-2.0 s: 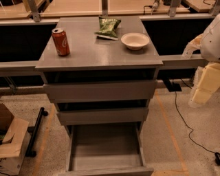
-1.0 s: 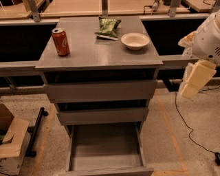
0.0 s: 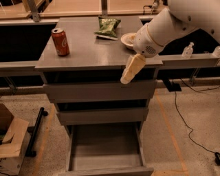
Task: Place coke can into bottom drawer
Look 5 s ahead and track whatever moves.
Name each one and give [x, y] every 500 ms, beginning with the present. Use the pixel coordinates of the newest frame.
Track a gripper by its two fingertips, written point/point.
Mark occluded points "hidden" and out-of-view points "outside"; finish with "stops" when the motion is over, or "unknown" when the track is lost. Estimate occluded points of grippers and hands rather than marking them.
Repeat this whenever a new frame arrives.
red coke can: [61, 42] [61, 42] [61, 42] [61, 42] [61, 42] [61, 42] [61, 42] [60, 42] [56, 41] [60, 39] [68, 44]
robot gripper with yellow fingers: [124, 81]/[127, 39] [116, 78]/[121, 38] [96, 69]/[103, 32] [82, 62]/[94, 29] [80, 63]/[93, 31] [69, 60]/[84, 31] [58, 57]/[74, 33] [51, 55]/[65, 34] [46, 50]/[56, 35] [51, 48]/[60, 33] [57, 52]/[67, 37]

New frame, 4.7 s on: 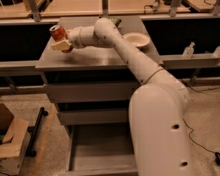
red coke can: [62, 39] [71, 47] [80, 55] [88, 65] [85, 66] [89, 81] [92, 96] [89, 96] [92, 106] [94, 114] [96, 120]
robot gripper with yellow fingers: [52, 47]/[61, 33] [60, 55]/[70, 39] [68, 63]/[79, 46] [77, 72]/[87, 56] [75, 74]/[85, 57] [79, 89]/[88, 73] [83, 104]/[91, 89] [80, 106]/[88, 90] [84, 116]/[91, 99] [87, 123]/[93, 107] [89, 128]/[94, 113]

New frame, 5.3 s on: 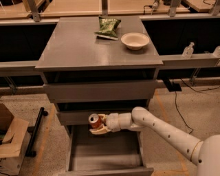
red coke can: [97, 123] [99, 133] [98, 135] [98, 138] [98, 140] [98, 142] [98, 147] [100, 149] [100, 150] [98, 153] [97, 157]
robot gripper with yellow fingers: [90, 131]/[95, 116] [92, 140]/[98, 126] [91, 142]/[97, 128] [92, 145]/[97, 131] [92, 147]/[97, 133] [92, 149]/[97, 135] [93, 154]/[97, 141] [94, 155]/[98, 142] [95, 156]/[98, 144] [93, 161]/[96, 145] [93, 168]/[93, 145]

